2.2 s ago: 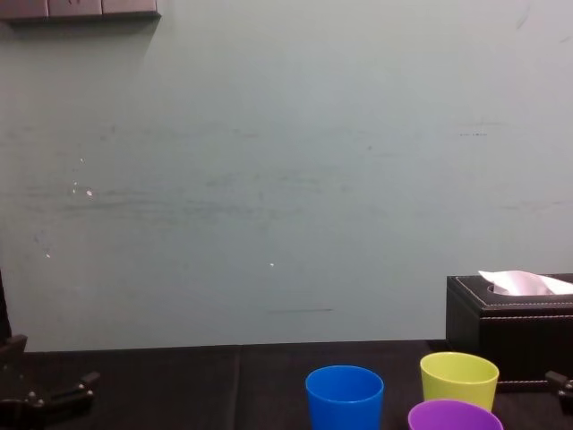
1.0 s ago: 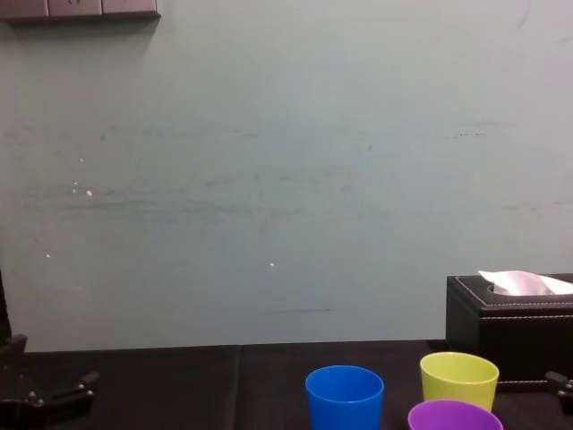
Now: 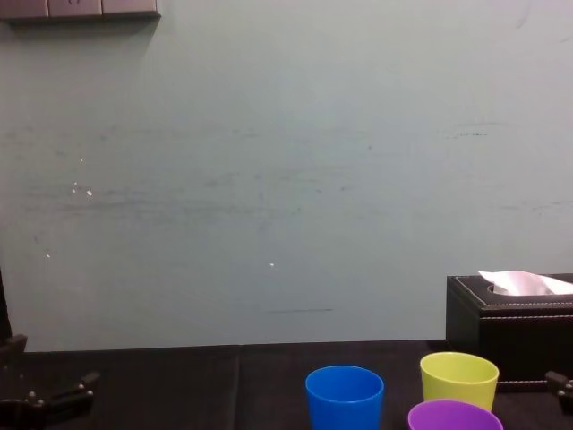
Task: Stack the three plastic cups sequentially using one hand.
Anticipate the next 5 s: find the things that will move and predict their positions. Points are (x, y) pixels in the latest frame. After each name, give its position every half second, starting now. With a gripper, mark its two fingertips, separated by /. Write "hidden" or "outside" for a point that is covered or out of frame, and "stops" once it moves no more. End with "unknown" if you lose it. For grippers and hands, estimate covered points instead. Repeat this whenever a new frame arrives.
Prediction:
right gripper: (549, 377)/(571, 351) (549, 377)/(571, 351) (549, 377)/(571, 351) (549, 377)/(571, 351) (554, 398)/(571, 371) (561, 424)/(571, 396) outside (457, 428)/(524, 428) (442, 428)/(510, 428) (423, 428)/(491, 428) (418, 428)/(477, 428)

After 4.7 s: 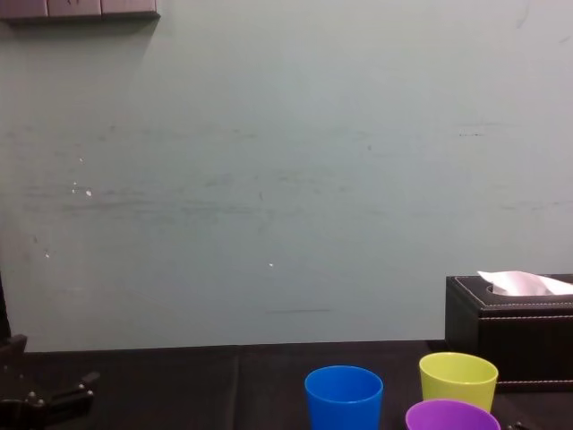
purple plastic cup: (452, 419) (452, 418) (437, 400) (402, 356) (366, 312) (352, 319) (344, 339) (343, 365) (345, 392) stops
right gripper: (417, 428)/(483, 428) (418, 428)/(472, 428) (405, 410)/(452, 406) (371, 359)/(418, 347) (336, 308)/(384, 288) (323, 315)/(370, 293) (315, 337)/(362, 314) (311, 344)/(362, 318) (309, 348)/(363, 318) (344, 332)/(400, 305) (457, 408)/(520, 375)

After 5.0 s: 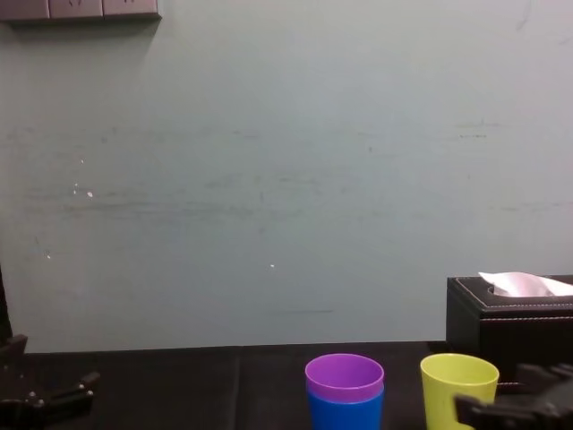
yellow-green plastic cup: (459, 394) (459, 394) (459, 394) (458, 394) (456, 393) (455, 392) (454, 392) (453, 382) (447, 332) (394, 293) (355, 293)
right gripper: (457, 408)/(520, 375) (465, 424)/(528, 403) (454, 424)/(517, 404) (438, 416)/(500, 394) (426, 409)/(488, 387) (416, 404)/(477, 381) (414, 403)/(472, 381) (419, 388)/(466, 371) (412, 328)/(460, 313) (360, 288)/(408, 273) (321, 287)/(369, 271)

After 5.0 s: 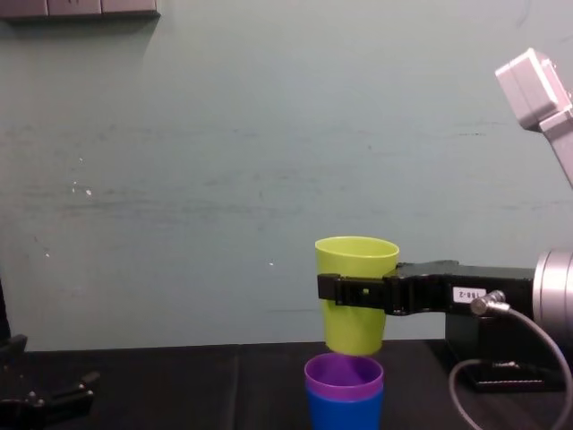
yellow-green plastic cup: (355, 293) (352, 308) (349, 328) (347, 351) (345, 374) (344, 384) stops
right gripper: (321, 287)/(369, 271) (317, 302)/(365, 287) (313, 318)/(363, 300) (310, 333)/(363, 313) (307, 349)/(363, 325) (322, 338)/(379, 314) (376, 331)/(440, 309) (428, 347)/(500, 324) (444, 363)/(517, 339) stops

